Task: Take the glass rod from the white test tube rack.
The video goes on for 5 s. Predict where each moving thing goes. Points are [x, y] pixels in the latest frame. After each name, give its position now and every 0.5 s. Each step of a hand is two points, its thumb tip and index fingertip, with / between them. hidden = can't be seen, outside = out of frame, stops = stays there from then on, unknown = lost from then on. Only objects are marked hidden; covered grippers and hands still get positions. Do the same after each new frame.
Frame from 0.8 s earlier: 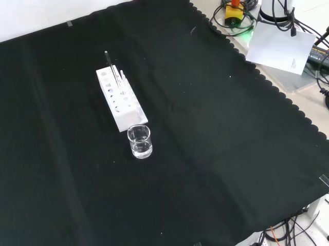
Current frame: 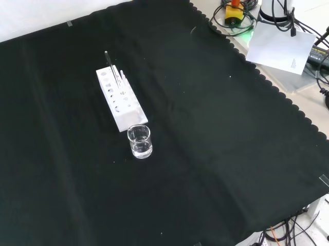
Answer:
white robot hand: outside outside outside outside outside outside [115, 29]/[73, 17] [108, 34]/[67, 24] [111, 43]/[72, 34] [118, 49]/[81, 42] [120, 55]/[87, 51]

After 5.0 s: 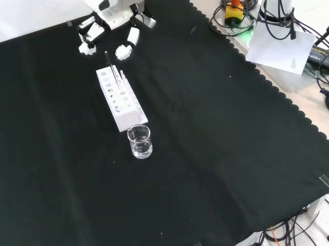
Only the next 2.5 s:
thin glass rod: [115, 76] [115, 76] [116, 76] [117, 76] [116, 74] [115, 66]
white robot hand: [120, 55]/[87, 51] [119, 59]/[97, 57] [118, 61]/[102, 59] [116, 62]/[107, 61] [116, 60]/[108, 60] [117, 51]/[109, 51]

